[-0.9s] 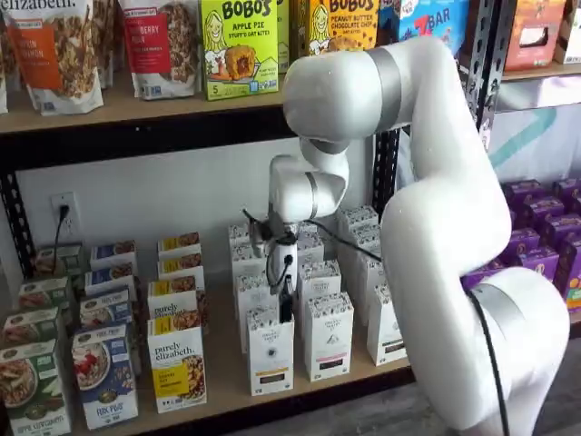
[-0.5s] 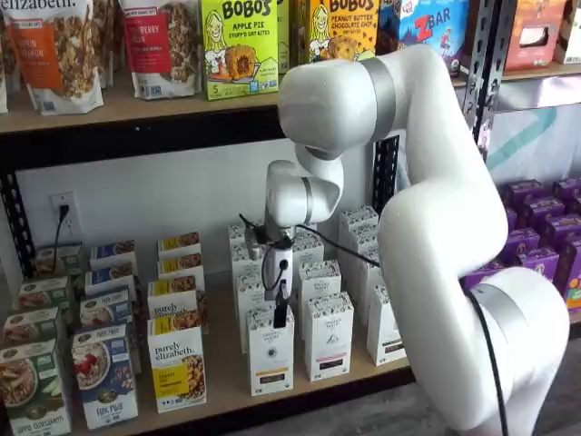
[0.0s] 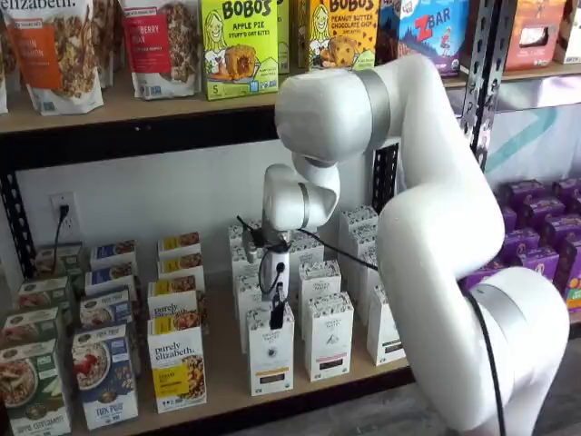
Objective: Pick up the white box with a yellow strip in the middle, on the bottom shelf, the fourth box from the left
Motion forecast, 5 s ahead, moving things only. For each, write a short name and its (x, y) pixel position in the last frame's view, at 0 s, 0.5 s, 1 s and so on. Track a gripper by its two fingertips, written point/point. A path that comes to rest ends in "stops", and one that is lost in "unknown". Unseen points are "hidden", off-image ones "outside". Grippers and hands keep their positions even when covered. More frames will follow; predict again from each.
white box with a yellow strip: (271, 351) (271, 351) (271, 351) (271, 351) (271, 351) (271, 351) (271, 352) (272, 355) (273, 357) (276, 359) (280, 362)
gripper: (275, 325)/(267, 301) (273, 326)/(265, 302) (272, 328)/(265, 305) (274, 331)/(266, 309) (273, 337)/(266, 314) (272, 338)/(266, 318) (273, 338)/(267, 321) (272, 338)/(268, 323) (275, 339)/(271, 326) (278, 345)/(274, 331) (283, 344)/(278, 329)

